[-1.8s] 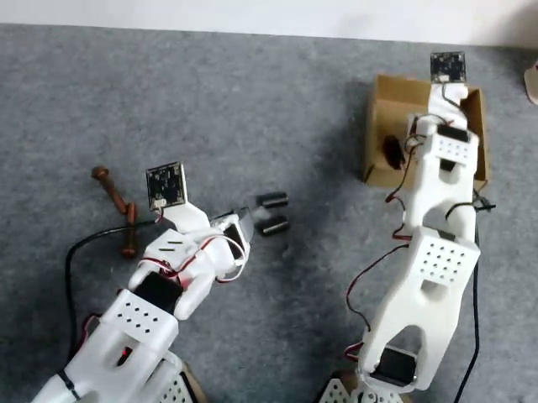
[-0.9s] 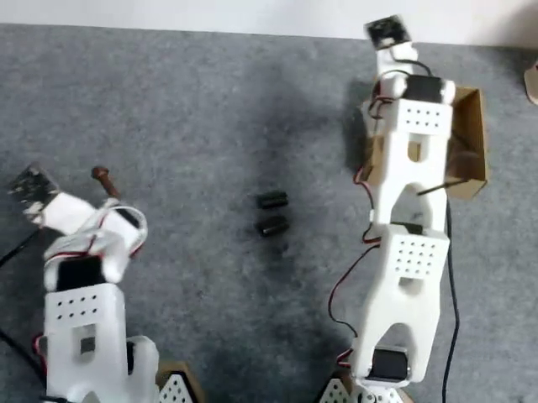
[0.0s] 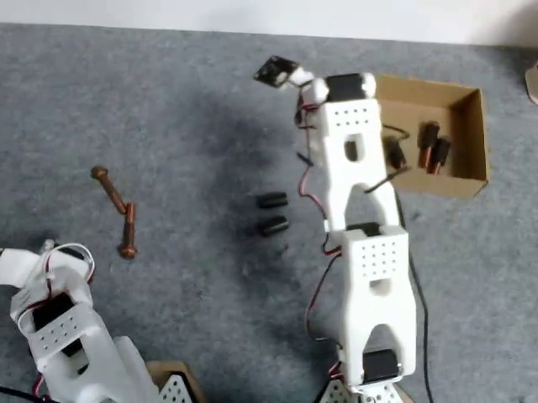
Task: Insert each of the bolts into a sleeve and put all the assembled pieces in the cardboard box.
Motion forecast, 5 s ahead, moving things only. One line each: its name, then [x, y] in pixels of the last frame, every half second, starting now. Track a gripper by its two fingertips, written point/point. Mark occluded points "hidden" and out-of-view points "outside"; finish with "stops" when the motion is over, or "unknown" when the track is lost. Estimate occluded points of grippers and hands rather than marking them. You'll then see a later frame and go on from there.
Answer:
right gripper: [322, 143]/[337, 128] [292, 173]/[303, 155] [268, 197]/[273, 177] [260, 205]/[263, 184] [266, 205]/[271, 184] [271, 204]/[276, 183] [275, 219]/[281, 199] [270, 213]/[277, 194] [265, 207]/[280, 193] [270, 210]/[284, 198] [274, 214]/[288, 204]

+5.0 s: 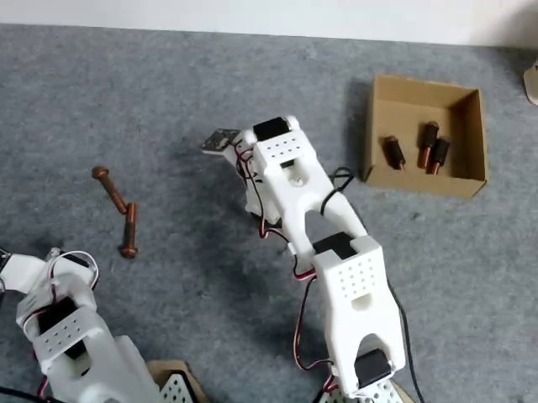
left gripper: [47, 254]/[64, 249] [47, 254]/[64, 249] [47, 254]/[64, 249] [50, 244]/[67, 239] [68, 226]/[85, 220] [62, 206]/[79, 198] [56, 181]/[74, 173] [79, 180]/[98, 169] [88, 182]/[107, 171] [91, 183]/[110, 172] [97, 180]/[109, 170]
right gripper: [274, 213]/[288, 203] [278, 222]/[290, 212] [278, 222]/[290, 212] [277, 198]/[290, 189] [288, 203]/[301, 195] [284, 206]/[297, 198] [282, 206]/[295, 198] [282, 216]/[296, 209] [283, 221]/[297, 213] stops

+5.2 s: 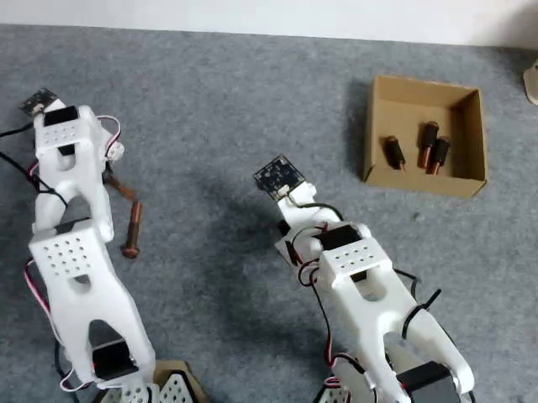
copper bolt: [115, 183] [131, 154] [152, 129] [187, 128] [213, 132] [225, 133] [231, 131] [222, 159] [225, 151] [243, 161] [244, 161]
left gripper: [99, 177]/[108, 168] [114, 143]/[124, 135] [136, 113]/[147, 107] [174, 110]/[186, 105] [201, 112]/[214, 109] [214, 111]/[227, 109] [218, 108]/[231, 105] [209, 136]/[223, 133] [210, 127]/[225, 120] [230, 140]/[245, 134] [230, 141]/[245, 134]
right gripper: [284, 224]/[298, 217] [284, 226]/[298, 218] [284, 229]/[298, 222] [285, 230]/[301, 222] [288, 227]/[305, 219] [289, 227]/[307, 219] [290, 229]/[307, 221] [290, 229]/[308, 222] [287, 230]/[305, 223] stops

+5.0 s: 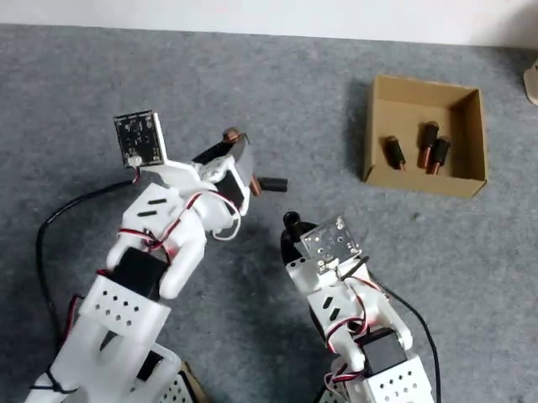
copper bolt: [244, 161] [262, 177] [281, 187] [281, 191] [282, 196] [287, 207] [291, 224] [295, 235] [304, 236] [319, 229] [345, 208]
black sleeve: [294, 226] [294, 226] [294, 227] [294, 228] [295, 230] [295, 232] [294, 234] [295, 236] [302, 234] [318, 227] [345, 206]
left gripper: [230, 141]/[245, 134] [249, 158]/[266, 152] [268, 169]/[286, 164] [269, 172]/[286, 168] [270, 177]/[288, 175] [274, 190]/[293, 188] [277, 210]/[295, 207] [273, 219]/[298, 222] [260, 220]/[301, 230] [246, 219]/[282, 221] [239, 217]/[259, 216]
right gripper: [286, 230]/[303, 223] [286, 230]/[303, 223] [286, 231]/[303, 223] [285, 233]/[303, 225] [285, 235]/[303, 227] [285, 236]/[303, 229] [285, 238]/[302, 231] [286, 240]/[303, 232] [292, 237]/[310, 229] [307, 230]/[325, 223] [335, 208]/[353, 204]

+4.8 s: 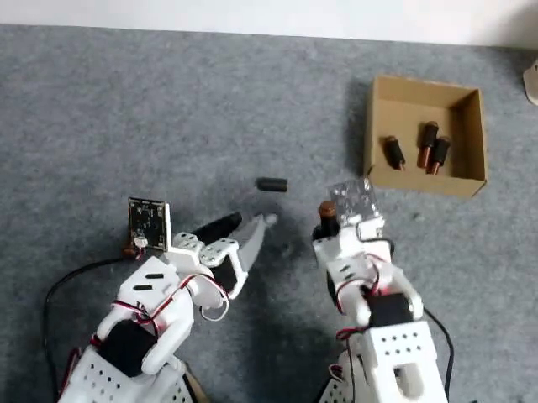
copper bolt: [331, 227] [367, 181] [409, 139] [415, 127] [417, 127] hidden hidden hidden hidden [433, 149] [433, 149]
black sleeve: [330, 224] [366, 178] [409, 136] [415, 125] hidden hidden hidden hidden hidden [435, 143] [435, 143]
assembled bolt and sleeve: [429, 144] [429, 144] hidden hidden hidden hidden [448, 150] stops
assembled bolt and sleeve: [440, 155] [440, 155] hidden hidden hidden hidden hidden hidden [457, 160] stops
left gripper: [240, 216]/[261, 215] [237, 218]/[255, 217] [237, 218]/[255, 217] [237, 218]/[255, 216] [237, 219]/[256, 217] [237, 220]/[256, 218] [237, 220]/[256, 218] [175, 207]/[198, 204] [82, 228]/[97, 215] [97, 256]/[114, 245] [94, 254]/[112, 244]
right gripper: [320, 227]/[339, 222] [356, 180]/[375, 177] [401, 136]/[419, 137] [407, 125]/[425, 127] [408, 125]/[426, 127] [407, 135]/[430, 138] [416, 121]/[440, 126] [425, 102]/[450, 107] [380, 115]/[404, 117] [349, 120]/[372, 117] [330, 143]/[348, 132]

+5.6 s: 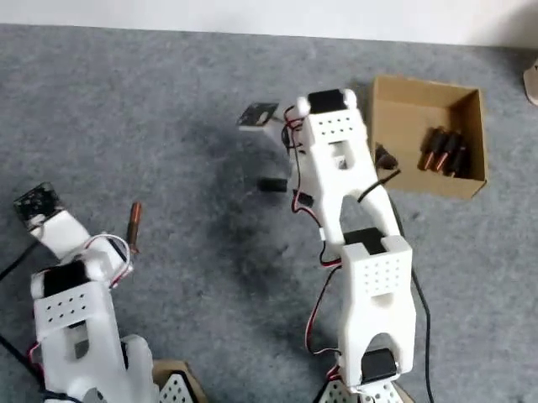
left gripper: [91, 252]/[108, 242] [81, 258]/[97, 247] [74, 249]/[91, 236] [74, 249]/[91, 236] [74, 249]/[91, 236] [74, 249]/[91, 236] [74, 249]/[91, 236] [73, 247]/[91, 235] [72, 246]/[92, 233] [92, 237]/[116, 228] [106, 230]/[134, 225]
right gripper: [308, 171]/[319, 151] [273, 186]/[278, 163] [273, 196]/[279, 174] [271, 194]/[274, 171] [272, 193]/[275, 171] [280, 188]/[283, 168] [278, 189]/[281, 170] [277, 190]/[282, 173] [277, 192]/[285, 178] stops

